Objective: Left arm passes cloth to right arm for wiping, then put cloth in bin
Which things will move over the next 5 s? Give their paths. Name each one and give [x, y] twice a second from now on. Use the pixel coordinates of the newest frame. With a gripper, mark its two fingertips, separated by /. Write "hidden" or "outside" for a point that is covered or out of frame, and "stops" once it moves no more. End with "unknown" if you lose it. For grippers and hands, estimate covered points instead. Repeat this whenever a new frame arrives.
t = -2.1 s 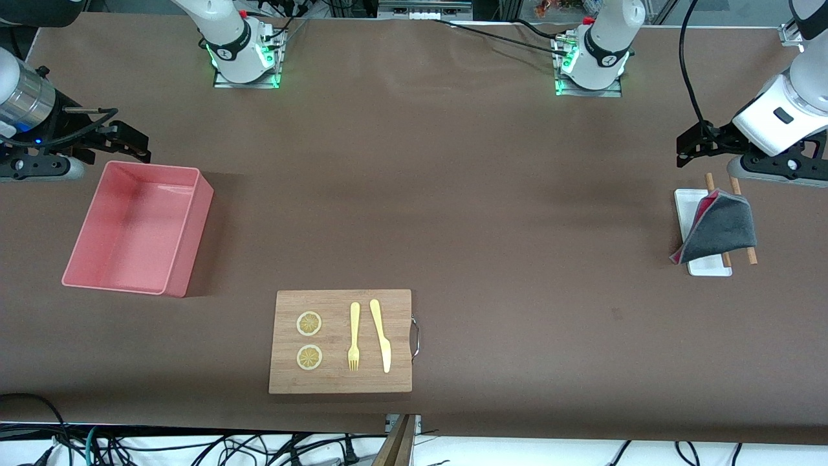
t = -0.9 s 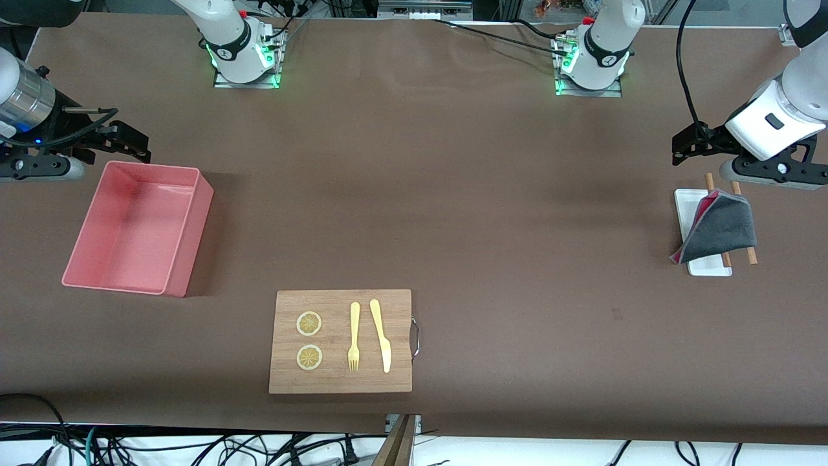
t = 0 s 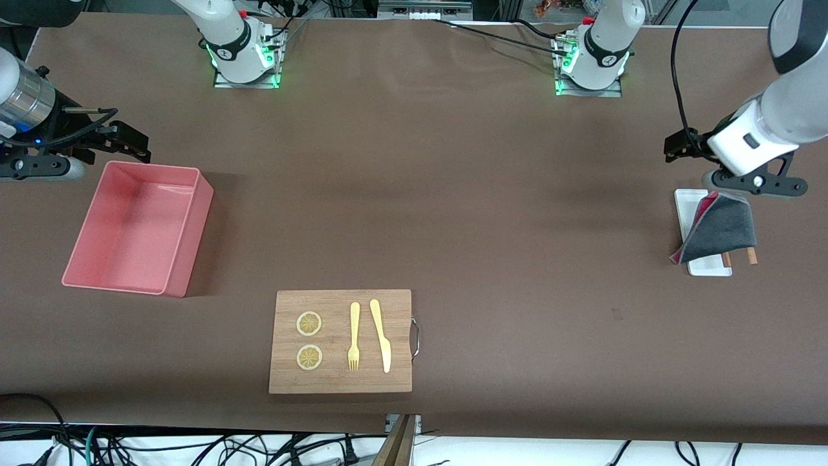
grey and red cloth: [718, 227] [718, 227] [718, 227] [718, 227] [718, 227] [718, 227] [714, 227] [675, 211] [592, 213] [508, 214] [435, 205]
robot's left gripper: [670, 158]/[720, 164] [684, 200]/[732, 207] [700, 215]/[744, 226] [688, 201]/[726, 212] [707, 205]/[721, 210] [716, 207]/[717, 208] [727, 212]/[727, 212] [700, 204]/[700, 205] [654, 185]/[655, 185] [558, 183]/[559, 183] [437, 166]/[438, 166]
robot's right gripper: [95, 160]/[146, 159] [95, 160]/[146, 159] [95, 160]/[146, 159] [95, 160]/[146, 159] [95, 160]/[146, 159] [95, 160]/[146, 159] [95, 161]/[145, 161] [99, 172]/[149, 171] [151, 196]/[194, 182] [223, 201]/[249, 167] [281, 213]/[285, 168]

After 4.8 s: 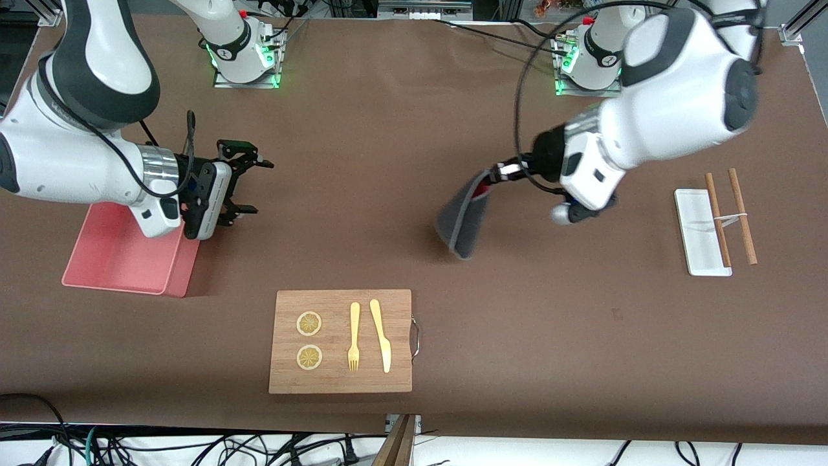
grey and red cloth: [463, 215] [402, 194] [364, 185] [354, 186] [354, 185] [353, 184] [354, 180] [341, 185] [307, 195] [263, 204] [221, 206]
robot's left gripper: [486, 178]/[486, 178] [392, 150]/[392, 150] [335, 139]/[335, 139] [332, 142]/[332, 142] [331, 141]/[331, 141] [332, 143]/[332, 142] [333, 143]/[333, 143] [333, 148]/[338, 146] [364, 160]/[395, 150] [470, 159]/[516, 153] [616, 181]/[665, 189]
robot's right gripper: [255, 208]/[270, 166] [307, 222]/[301, 178] [327, 225]/[320, 182] [344, 212]/[334, 169] [340, 197]/[331, 154] [349, 203]/[343, 160] [356, 197]/[353, 174] [343, 196]/[342, 194] [301, 196]/[301, 195] [259, 179]/[259, 177] [227, 183]/[228, 181]

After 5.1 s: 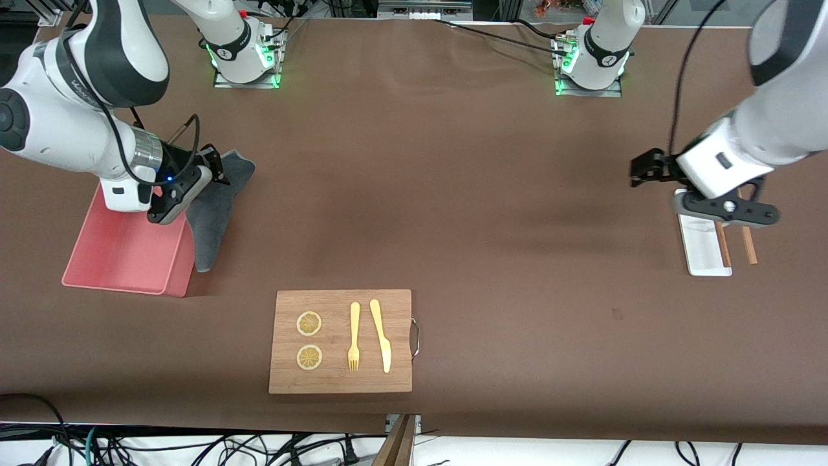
grey and red cloth: [215, 206] [216, 213] [244, 232] [273, 233] [308, 233] [349, 231] [351, 232] [298, 234] [249, 237] [211, 240] [167, 232]
robot's left gripper: [632, 182]/[683, 191] [687, 174]/[743, 181] [698, 154]/[752, 161] [695, 158]/[748, 165] stops
robot's right gripper: [224, 184]/[225, 183] [222, 196]/[223, 195] [245, 219]/[246, 219] [268, 225]/[269, 225] [324, 222]/[325, 222] [375, 217]/[376, 218] [352, 221]/[354, 221] [287, 227]/[288, 226] [233, 230]/[234, 229] [203, 234]/[205, 233] [171, 218]/[173, 218]

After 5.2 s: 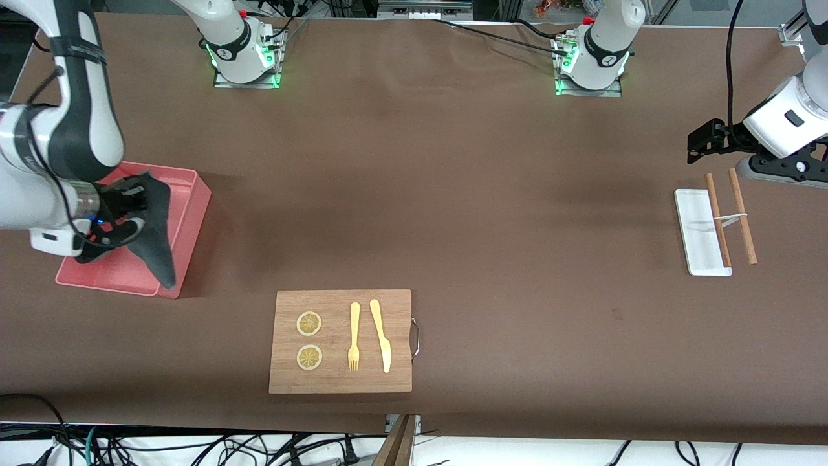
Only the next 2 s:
grey and red cloth: [146, 224] [131, 216] [167, 223] stops
robot's right gripper: [146, 208]/[147, 207] [120, 195]/[127, 191] [101, 207]/[133, 189] [91, 186]/[136, 175] [82, 119]/[133, 114]

